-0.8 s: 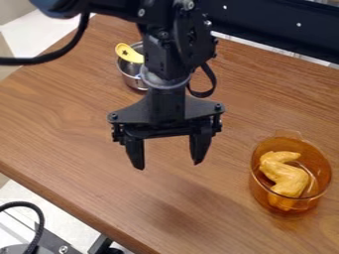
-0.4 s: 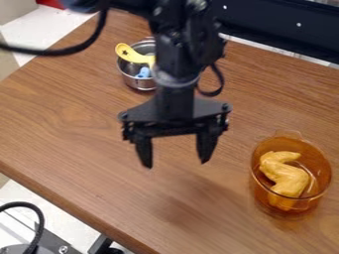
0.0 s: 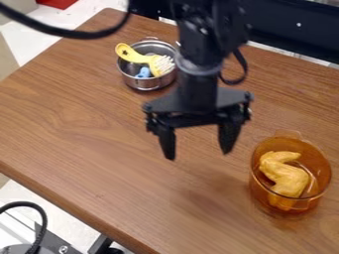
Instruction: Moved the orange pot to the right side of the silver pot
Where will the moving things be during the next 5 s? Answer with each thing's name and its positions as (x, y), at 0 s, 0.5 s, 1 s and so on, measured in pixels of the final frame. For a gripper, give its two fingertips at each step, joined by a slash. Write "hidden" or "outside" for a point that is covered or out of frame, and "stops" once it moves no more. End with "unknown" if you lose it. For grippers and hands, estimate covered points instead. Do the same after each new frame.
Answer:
orange transparent pot: (290, 174) (290, 174) (290, 174) (290, 174) (290, 174) (290, 173) (272, 151) (261, 116) (248, 88) (245, 88) (245, 89)
toy chicken wing: (285, 177) (285, 177) (285, 177) (285, 177) (285, 177) (285, 177) (268, 155) (256, 121) (245, 93) (243, 93) (242, 93)
black robot gripper: (171, 159)/(225, 154) (198, 176)/(253, 173) (216, 188)/(271, 187) (222, 188)/(271, 189) (237, 185)/(264, 184) (245, 182)/(258, 180) (233, 161)/(243, 159) (229, 130)/(237, 125) (222, 105)/(230, 99) (216, 108)/(230, 98) (203, 111)/(233, 98)

